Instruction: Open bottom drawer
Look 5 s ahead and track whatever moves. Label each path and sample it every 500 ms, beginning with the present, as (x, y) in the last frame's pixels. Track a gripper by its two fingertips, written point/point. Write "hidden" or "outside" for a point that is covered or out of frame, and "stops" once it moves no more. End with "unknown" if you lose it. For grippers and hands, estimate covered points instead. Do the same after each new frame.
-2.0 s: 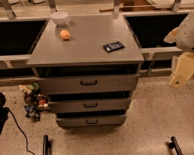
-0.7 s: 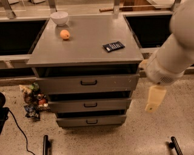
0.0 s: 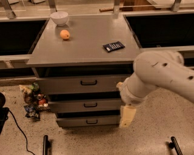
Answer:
white gripper with yellow fingers: (117, 86)/(123, 127) (111, 93)/(115, 131) (110, 94)/(113, 131) (106, 99)/(108, 133) (101, 104)/(103, 135) (98, 107)/(100, 136) (96, 108)/(99, 137) (91, 113)/(97, 140) (90, 115)/(95, 142) (90, 116)/(94, 141) (90, 114)/(92, 139)

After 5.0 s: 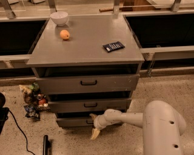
grey drawer with black handle: (91, 120) (91, 120) (91, 120) (91, 120) (91, 120) (91, 120) (91, 121) (92, 125) stops
white gripper with yellow fingers: (90, 114)/(92, 139) (91, 113)/(92, 137) (92, 113)/(92, 136) (93, 114)/(92, 136) (93, 113)/(92, 135) (93, 115)/(91, 132) (92, 118)/(91, 128) (90, 127)/(90, 132) (90, 129)/(90, 134) (89, 129)/(89, 134) (88, 124)/(89, 138)

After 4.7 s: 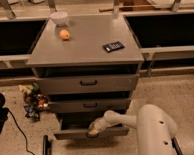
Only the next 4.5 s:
grey drawer with black handle: (92, 126) (92, 126) (92, 126) (92, 126) (92, 127) (92, 129) (92, 130) stops
white gripper with yellow fingers: (89, 128)/(89, 134) (88, 122)/(88, 140) (84, 122)/(85, 145) (79, 125)/(80, 147) (76, 129)/(76, 145) (75, 134)/(76, 143) (75, 136)/(76, 144) (76, 137)/(76, 145) (76, 137)/(77, 147) (76, 138)/(77, 150)

